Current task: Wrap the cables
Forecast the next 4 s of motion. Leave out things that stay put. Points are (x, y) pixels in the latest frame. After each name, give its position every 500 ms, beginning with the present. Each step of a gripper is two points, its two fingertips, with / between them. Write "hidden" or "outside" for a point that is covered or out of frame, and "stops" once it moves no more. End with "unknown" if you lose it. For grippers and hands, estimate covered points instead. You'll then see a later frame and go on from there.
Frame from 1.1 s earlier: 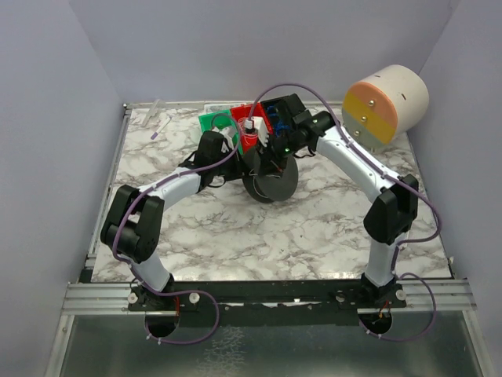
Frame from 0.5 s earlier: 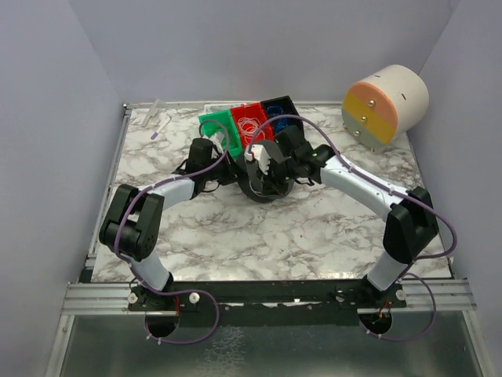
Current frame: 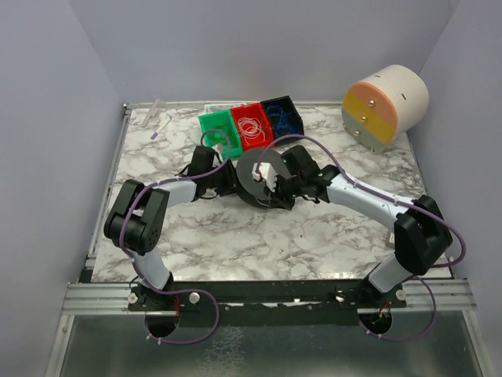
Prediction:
dark grey cable spool: (262, 178) (278, 180) (280, 177) (281, 177) (279, 170) (278, 160) stops
robot's left gripper: (240, 189)/(247, 186) (237, 185)/(250, 181) (239, 185)/(253, 182) (239, 188)/(253, 186) (238, 185)/(254, 183) (235, 189)/(252, 188) (223, 176)/(244, 181) (185, 156)/(212, 169) (175, 177)/(202, 191)
robot's right gripper: (269, 206)/(269, 206) (271, 203)/(271, 203) (274, 206)/(274, 206) (284, 207)/(283, 207) (287, 208)/(288, 194) (290, 207)/(291, 180) (300, 208)/(306, 181) (330, 190)/(356, 168) (344, 192)/(374, 177)

